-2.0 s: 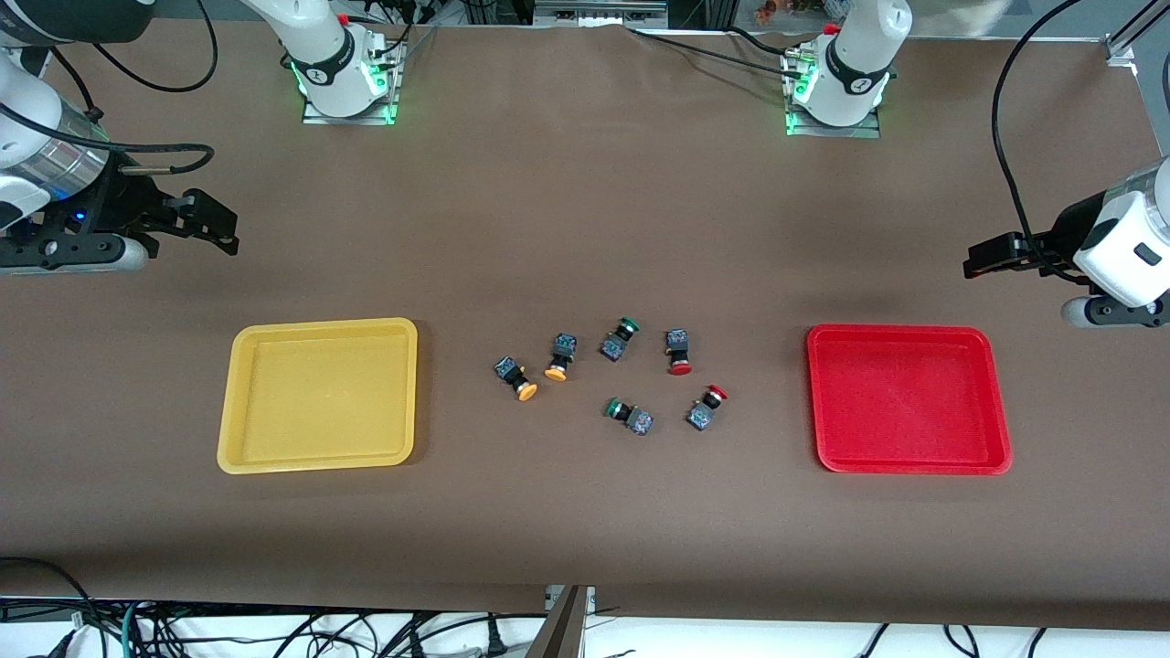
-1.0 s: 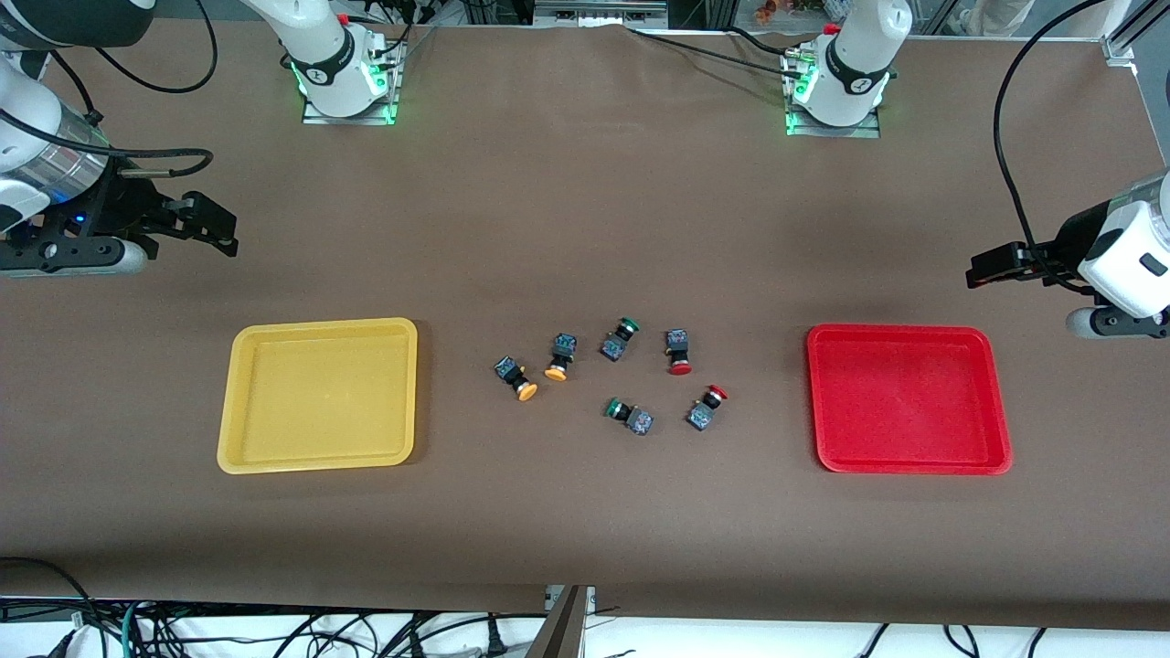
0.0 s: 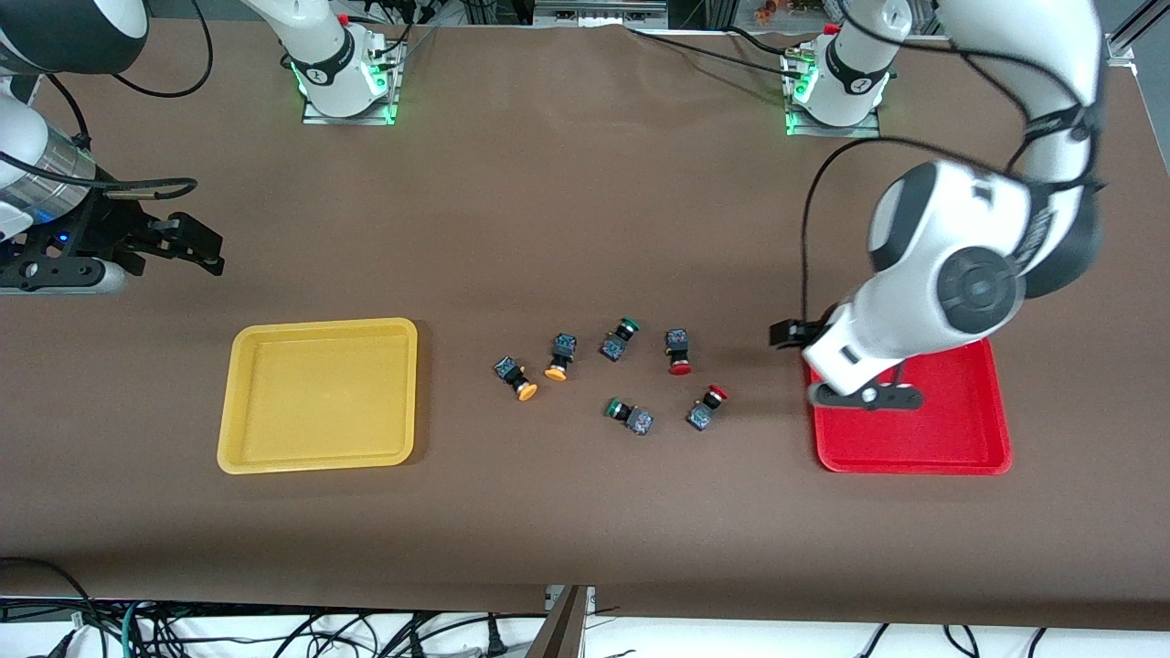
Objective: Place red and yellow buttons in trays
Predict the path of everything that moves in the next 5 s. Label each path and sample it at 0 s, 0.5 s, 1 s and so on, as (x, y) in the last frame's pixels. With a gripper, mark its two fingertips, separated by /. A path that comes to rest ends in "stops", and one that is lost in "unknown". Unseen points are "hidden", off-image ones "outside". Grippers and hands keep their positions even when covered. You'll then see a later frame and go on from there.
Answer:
red push button: (678, 351) hidden hidden hidden hidden (839, 377) (911, 375) (953, 371) stops
yellow push button: (516, 378) (516, 378) (516, 378) (516, 378) (516, 378) (516, 378) (516, 378) (516, 378) (511, 383) (503, 389) (497, 395)
robot's left gripper: (783, 340)/(843, 344) (702, 372)/(754, 376) (667, 364)/(716, 366) (657, 352)/(703, 352) (667, 352)/(687, 351) (742, 371)/(765, 372) (903, 385)/(925, 388) (945, 374)/(966, 379) (943, 370)/(963, 375) (932, 375)/(971, 384) (844, 409)/(892, 427)
robot's right gripper: (146, 269)/(218, 269) (154, 269)/(226, 268) (156, 270)/(227, 269) (157, 272)/(229, 270) (155, 272)/(227, 270) (171, 283)/(242, 279) (333, 343)/(390, 331) (465, 366)/(512, 346) (489, 379)/(533, 357) (494, 382)/(528, 366) (462, 398)/(485, 389)

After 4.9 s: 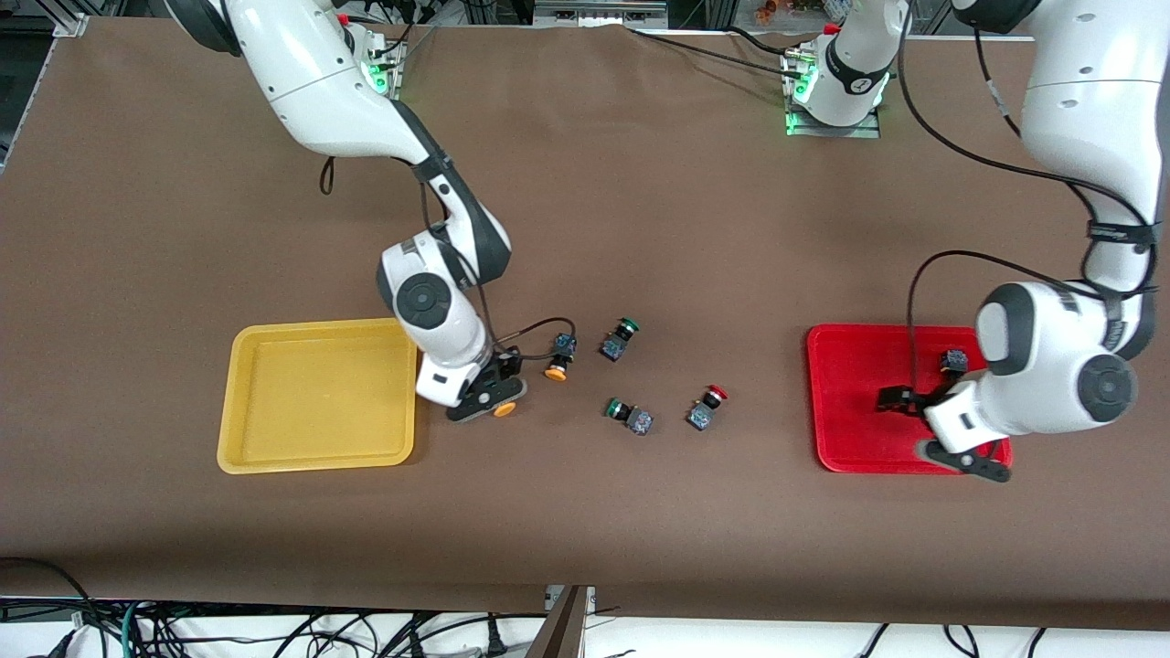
red push button: (706, 408) (706, 408) hidden hidden hidden hidden (887, 384) (878, 380) stops
yellow push button: (497, 395) hidden (314, 406) (314, 406) (314, 406) (314, 406) (314, 406) hidden hidden (314, 406) (314, 406)
yellow push button: (559, 356) (559, 356) (559, 356) (559, 356) (559, 356) (541, 362) (511, 370) (386, 372) (374, 371) stops
robot's left gripper: (876, 407)/(924, 424) (732, 410)/(778, 433) (694, 407)/(737, 432) (679, 400)/(719, 424) (698, 413)/(719, 422) (822, 416)/(845, 420) (878, 390)/(900, 390) (863, 382)/(885, 383) (880, 394)/(933, 397) (915, 387)/(976, 392) (965, 301)/(1039, 305)
robot's right gripper: (482, 392)/(504, 382) (336, 411)/(361, 403) (302, 409)/(346, 396) (385, 385)/(436, 384) (522, 346)/(567, 359) (549, 342)/(584, 353) (517, 359)/(537, 364) (377, 373)/(400, 372) (358, 364)/(390, 364) (303, 388)/(356, 386) (234, 316)/(297, 314)

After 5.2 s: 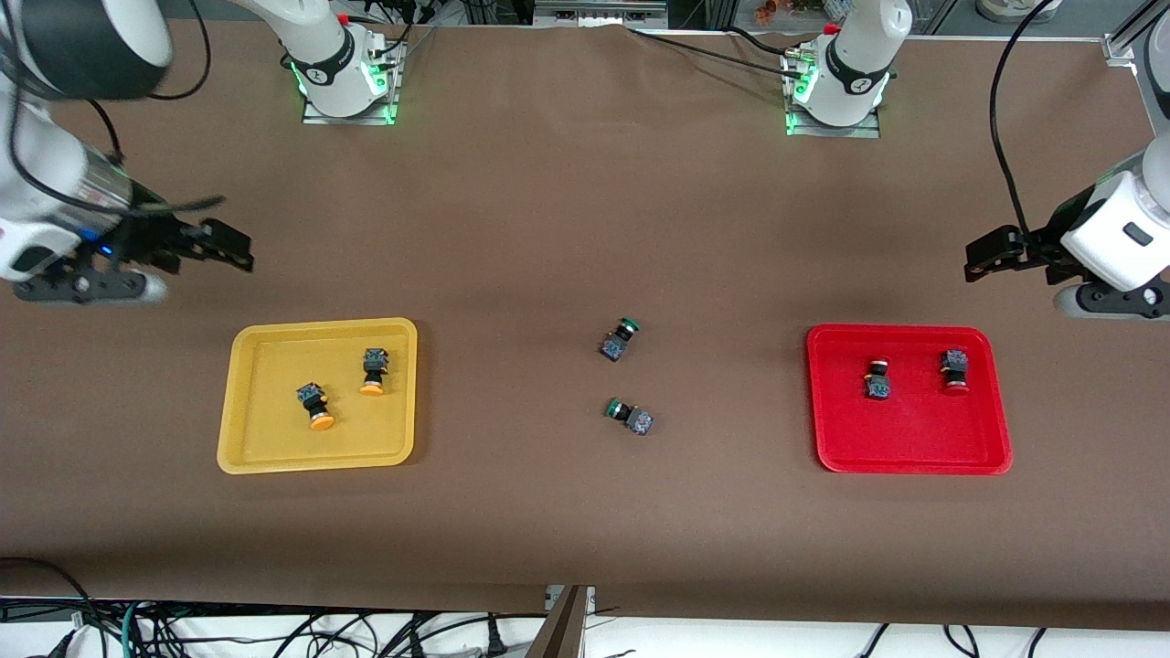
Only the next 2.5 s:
robot's left gripper: (968, 275)/(1043, 278) (969, 242)/(1042, 243) (968, 242)/(1040, 241) (970, 255)/(1042, 253) stops
robot's right gripper: (184, 270)/(251, 268) (156, 234)/(224, 231) (149, 232)/(220, 228) (160, 230)/(231, 225) (167, 232)/(237, 226) (182, 237)/(252, 229)

